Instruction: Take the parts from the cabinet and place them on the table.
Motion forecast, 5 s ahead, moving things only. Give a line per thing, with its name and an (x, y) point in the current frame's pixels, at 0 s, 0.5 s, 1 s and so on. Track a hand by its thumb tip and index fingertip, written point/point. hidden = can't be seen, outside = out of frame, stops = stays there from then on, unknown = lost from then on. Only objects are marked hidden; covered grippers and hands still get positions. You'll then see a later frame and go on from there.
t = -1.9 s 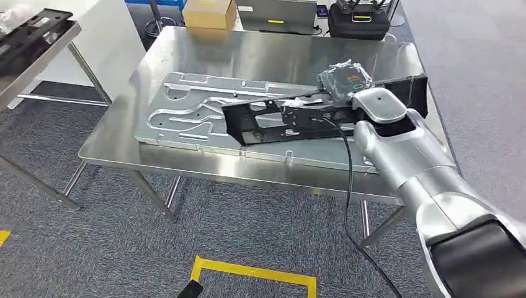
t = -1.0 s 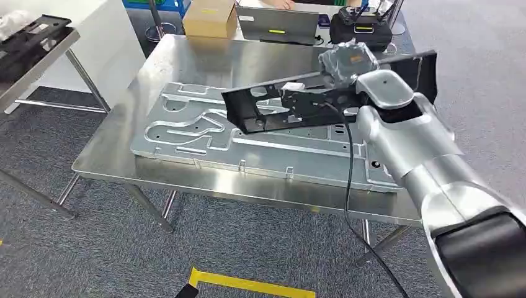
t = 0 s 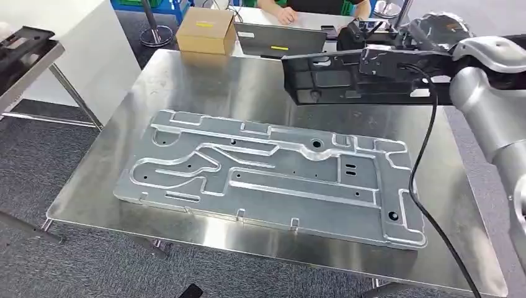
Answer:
black plastic license plate bracket: (408, 75) (379, 110) (358, 136) (350, 147) (341, 159) (336, 165) (337, 166) (337, 164) (341, 152) (347, 136) (342, 118)
right robot hand: (413, 59)/(403, 40) (389, 99)/(381, 81) (372, 125)/(365, 104) (367, 127)/(358, 102) (363, 130)/(352, 99) (359, 123)/(347, 89) (360, 108)/(346, 75) (365, 93)/(349, 61) (375, 86)/(360, 53) (390, 86)/(374, 52) (395, 85)/(381, 51)

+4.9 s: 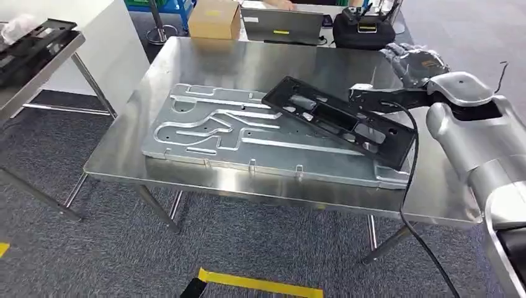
black plastic license plate bracket: (339, 122) (353, 103) (357, 90) (357, 78) (358, 66) (355, 61) (358, 60) (366, 60) (374, 59) (389, 63) (410, 68)

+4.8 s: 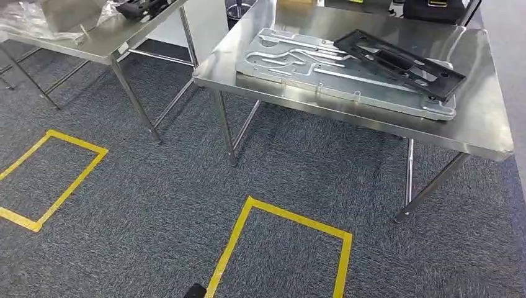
black plastic license plate bracket: (399, 65) (425, 72) (453, 81) (486, 95) (508, 104) (519, 108) (520, 103) hidden hidden hidden hidden

